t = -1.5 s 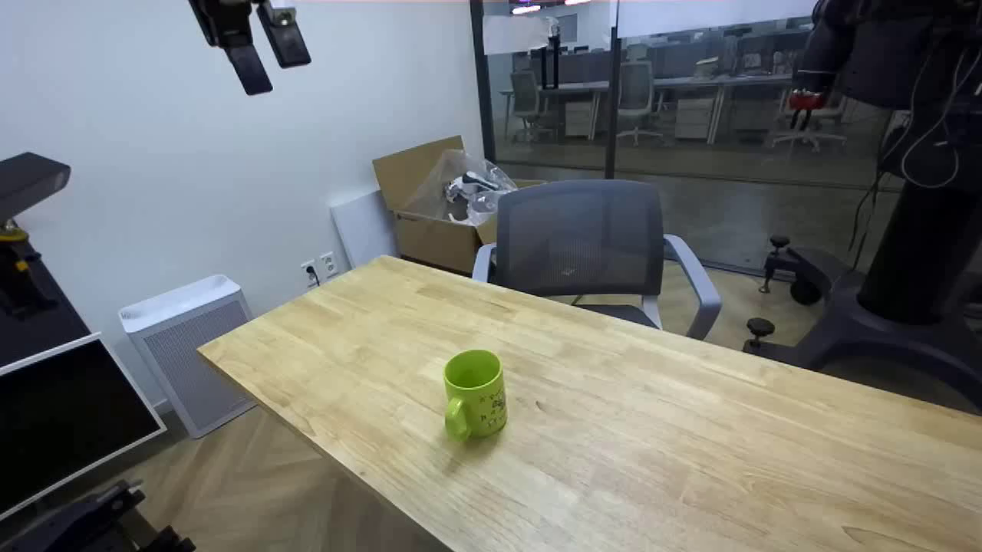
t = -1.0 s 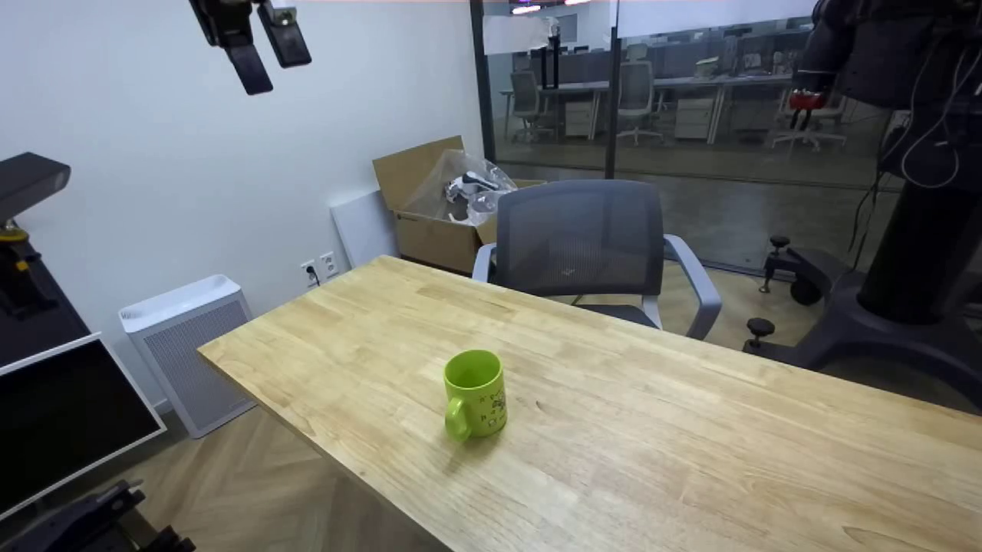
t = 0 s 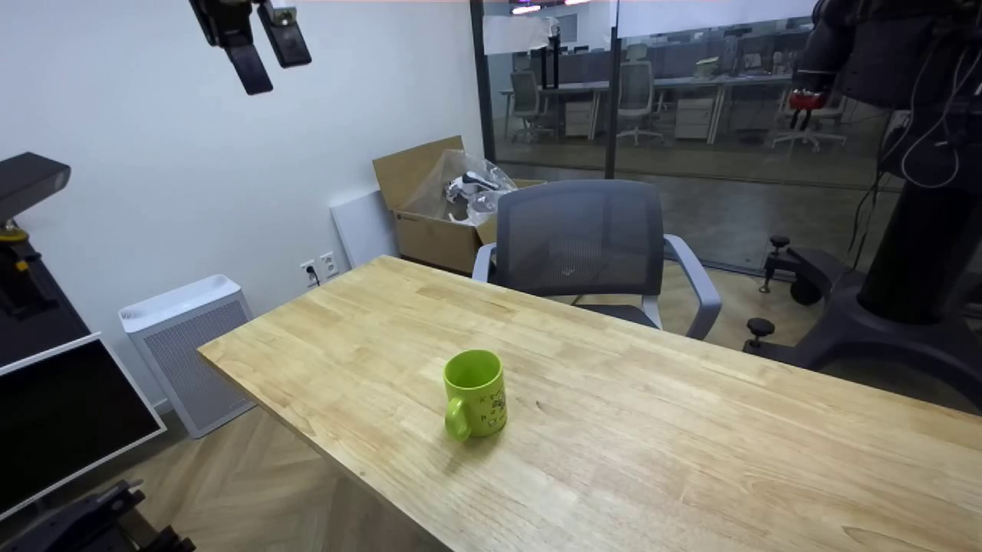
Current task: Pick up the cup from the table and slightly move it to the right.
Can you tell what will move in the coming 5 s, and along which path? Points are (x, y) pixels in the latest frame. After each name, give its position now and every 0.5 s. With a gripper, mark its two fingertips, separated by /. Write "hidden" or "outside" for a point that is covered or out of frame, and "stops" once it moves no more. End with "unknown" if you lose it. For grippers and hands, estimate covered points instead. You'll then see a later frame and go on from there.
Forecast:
gripper: (298, 62)/(263, 87) (313, 62)/(275, 86) (425, 97)/(373, 110) (477, 185)/(427, 184) (470, 235)/(426, 230) (450, 258)/(408, 253) (452, 280)/(410, 275) (455, 297)/(413, 291) (455, 297)/(413, 291) (448, 345)/(407, 335) (449, 378)/(407, 366)

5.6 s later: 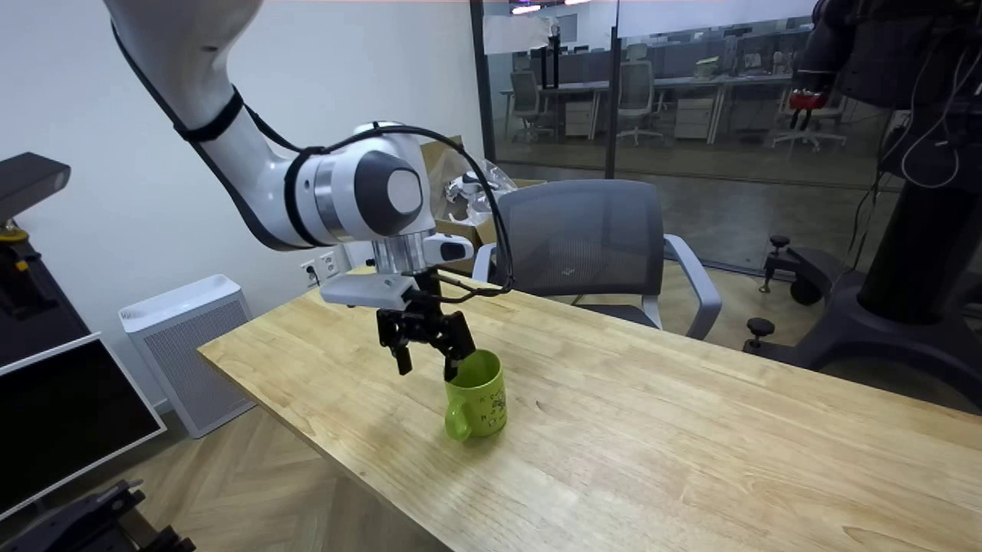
green mug: (474, 394) (474, 394) (474, 394) (474, 394) (475, 395) (475, 397) (472, 393) (472, 374) (491, 379) (529, 395) (564, 407)
gripper: (452, 381)/(408, 371) (452, 367)/(405, 360) (461, 362)/(411, 356) (469, 368)/(419, 359) (463, 377)/(433, 370) (456, 382)/(451, 380) (453, 376)/(448, 374) (452, 358)/(447, 357) (471, 362)/(466, 361) (508, 376)/(502, 375) (542, 386)/(536, 384)

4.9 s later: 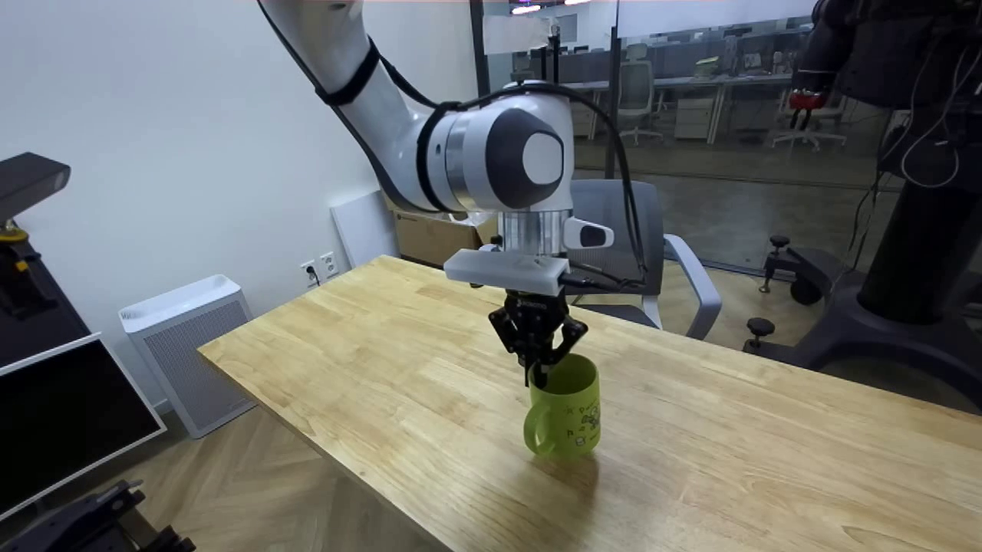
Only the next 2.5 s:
green mug: (563, 406) (570, 412) (578, 428) (583, 439) stops
gripper: (539, 386)/(533, 384) (548, 390)/(542, 388) (547, 405)/(541, 402) (561, 416)/(555, 413) (559, 417)/(553, 414) (565, 421)/(543, 410)

